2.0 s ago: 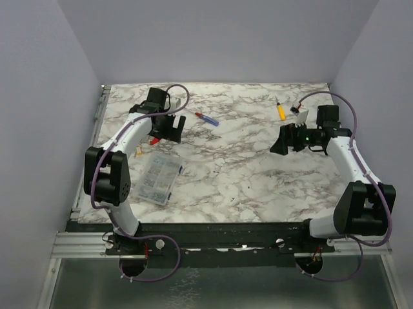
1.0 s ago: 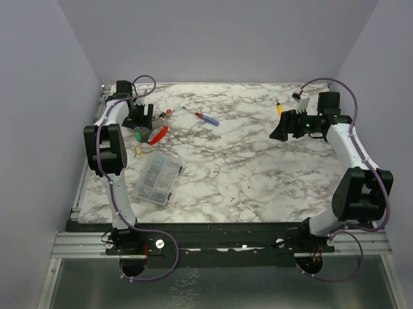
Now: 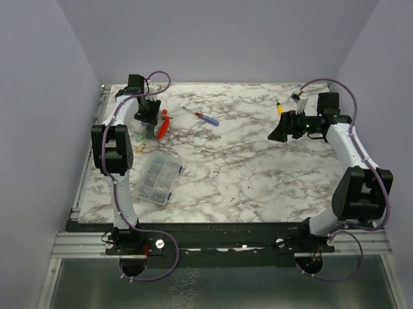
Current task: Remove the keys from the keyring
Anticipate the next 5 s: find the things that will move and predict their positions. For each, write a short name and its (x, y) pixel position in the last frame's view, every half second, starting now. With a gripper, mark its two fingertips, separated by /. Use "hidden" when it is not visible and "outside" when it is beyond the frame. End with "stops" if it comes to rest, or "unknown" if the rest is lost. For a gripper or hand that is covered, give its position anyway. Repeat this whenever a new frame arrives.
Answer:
metal key holder with red handle and keys: (156, 127) (182, 111) (214, 130) (223, 133) (223, 133) (223, 133) (227, 134) (235, 129) (243, 116) (245, 112) (251, 119)
red-capped key: (165, 113) hidden (205, 111) (211, 118) (211, 118) (211, 118) hidden hidden hidden hidden (234, 122)
robot's left gripper: (148, 121)/(156, 124) (174, 106)/(182, 108) (199, 95)/(199, 95) (194, 111)/(203, 115) (202, 125)/(210, 125) (207, 129)/(214, 126) (218, 129)/(221, 127) (226, 124)/(227, 124) (235, 106)/(235, 106) (235, 104)/(235, 104) (202, 115)/(211, 120)
robot's right gripper: (269, 137)/(281, 133) (260, 127)/(271, 126) (225, 104)/(236, 103) (234, 118)/(247, 113) (237, 129)/(244, 127) (235, 132)/(242, 130) (234, 138)/(238, 137) (249, 124)/(257, 122) (251, 117)/(256, 116) (245, 112)/(246, 112) (255, 123)/(256, 122)

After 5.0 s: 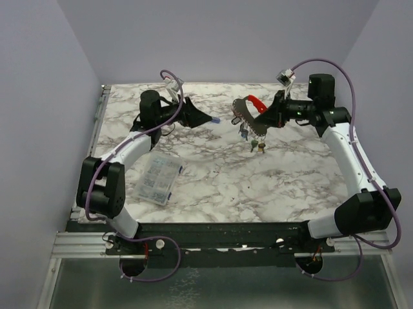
metal key holder with red handle and keys: (250, 118) (256, 137) (256, 145) (256, 146) (256, 148) (258, 153) (252, 158) (234, 164) (235, 164) (234, 163) (230, 164)
red-capped key: (234, 120) (235, 142) (233, 153) (233, 153) hidden hidden hidden hidden hidden hidden hidden
robot's left gripper: (204, 114)/(212, 118) (205, 120)/(213, 142) (231, 144)/(233, 165) (236, 153)/(237, 164) (237, 152)/(239, 162) (232, 157)/(232, 157) (221, 151)/(221, 152) (220, 149)/(220, 150) (220, 148)/(220, 149) (230, 145)/(230, 145) (231, 147)/(231, 147)
robot's right gripper: (254, 120)/(255, 120) (265, 144)/(265, 142) (261, 147)/(261, 145) (261, 147)/(261, 146) (262, 150)/(262, 148) (264, 153)/(264, 151) (257, 160)/(257, 159) (249, 163)/(250, 160) (249, 164)/(250, 154) (248, 158)/(250, 149) (248, 154)/(250, 147)

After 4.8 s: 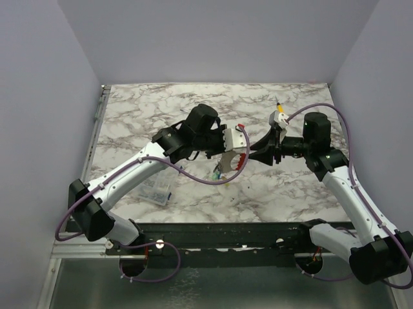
metal key holder with red handle and keys: (230, 163) (232, 168) (234, 173) (236, 179) (234, 181) (235, 177) (239, 176) (238, 180) (235, 180) (234, 180) (230, 181)
robot's left gripper: (229, 147)/(229, 147) (230, 153)/(230, 153) (231, 154)/(230, 155) (233, 156)/(233, 156) (235, 154)/(235, 154) stops
robot's right gripper: (248, 156)/(250, 148) (248, 152)/(250, 144) (245, 155)/(246, 147) (238, 159)/(238, 151) (234, 163)/(233, 155) (234, 161)/(233, 155) (233, 165)/(232, 156) (234, 166)/(232, 158) (233, 166)/(232, 160) stops

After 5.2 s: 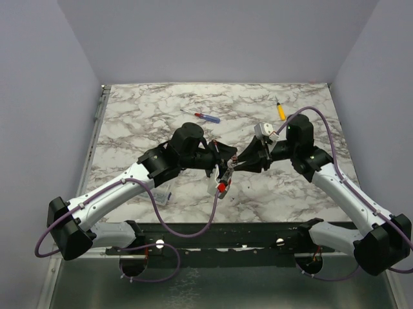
metal key holder with red handle and keys: (226, 181) (230, 182) (226, 184) (224, 180) (226, 179) (228, 178) (230, 177) (236, 175) (228, 176) (244, 167) (247, 164)
red-capped key: (234, 158) (234, 159) (228, 160) (225, 159) (227, 158) (228, 158) (230, 157) (232, 153) hidden hidden hidden
robot's left gripper: (237, 152)/(237, 152) (236, 152)/(236, 153) (228, 155)/(228, 155) (227, 153)/(226, 153) (228, 155)/(228, 156) (227, 154)/(227, 154) (231, 151)/(230, 151) (232, 148)/(232, 148) (233, 150)/(233, 150) (239, 149)/(239, 150) (242, 149)/(242, 149)
robot's right gripper: (234, 168)/(233, 162) (234, 165)/(234, 165) (234, 164)/(234, 164) (233, 159)/(233, 159) (232, 158)/(232, 158) (233, 158)/(233, 158) (233, 158)/(233, 157) (237, 160)/(241, 148) (247, 152)/(252, 139) (251, 154)/(256, 141) (252, 157)/(256, 144)

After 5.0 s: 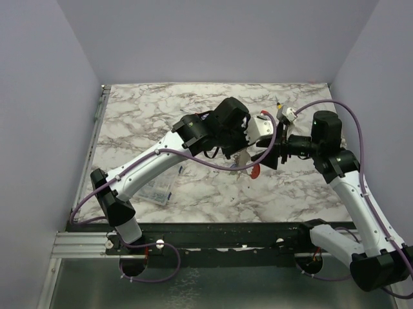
metal key holder with red handle and keys: (247, 164) (247, 167) (250, 165) (252, 169) (252, 169) (251, 162) (249, 164) (233, 162) (242, 160) (238, 162) (245, 166)
robot's left gripper: (242, 149)/(242, 150) (244, 156)/(245, 156) (246, 158)/(247, 159) (249, 158)/(249, 159) (249, 158)/(249, 159) (250, 158)/(250, 159) (246, 157)/(246, 157) (237, 155)/(238, 155) stops
robot's right gripper: (252, 158)/(256, 144) (253, 161)/(257, 149) (252, 158)/(255, 149) (251, 161)/(253, 149) (253, 155)/(256, 147) (252, 156)/(254, 150) (253, 155)/(253, 154) (255, 151)/(255, 151) (250, 159)/(252, 149) (246, 157)/(247, 148) (242, 156)/(243, 150)

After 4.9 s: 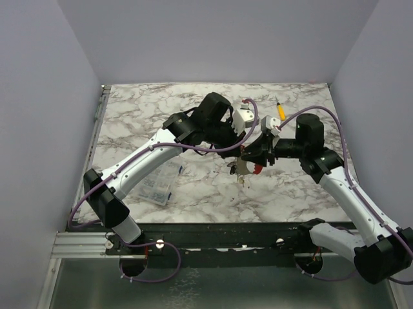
metal key holder with red handle and keys: (246, 167) (244, 165) (239, 158) (239, 157) (239, 161) (235, 159) (237, 162) (236, 161) (237, 156) (241, 154) (243, 154)
red-capped key: (242, 147) (242, 147) (239, 144) (239, 144) (239, 145) (238, 144) (240, 146) (238, 144) (228, 140) hidden hidden
robot's left gripper: (240, 154)/(241, 154) (240, 154)/(240, 154) (237, 151)/(238, 151) (237, 152)/(238, 152) (238, 152)/(238, 152) (237, 151)/(237, 152) (239, 153)/(239, 154) (238, 152)/(239, 153) (227, 146)/(227, 146) (203, 132)/(204, 132) (195, 141)/(196, 142)
robot's right gripper: (242, 157)/(243, 150) (242, 150)/(242, 150) (246, 148)/(246, 148) (245, 147)/(245, 147) (244, 150)/(244, 149) (242, 153)/(244, 144) (241, 152)/(243, 142) (243, 149)/(243, 149) (245, 147)/(245, 147) (248, 146)/(248, 145) (251, 145)/(251, 145)

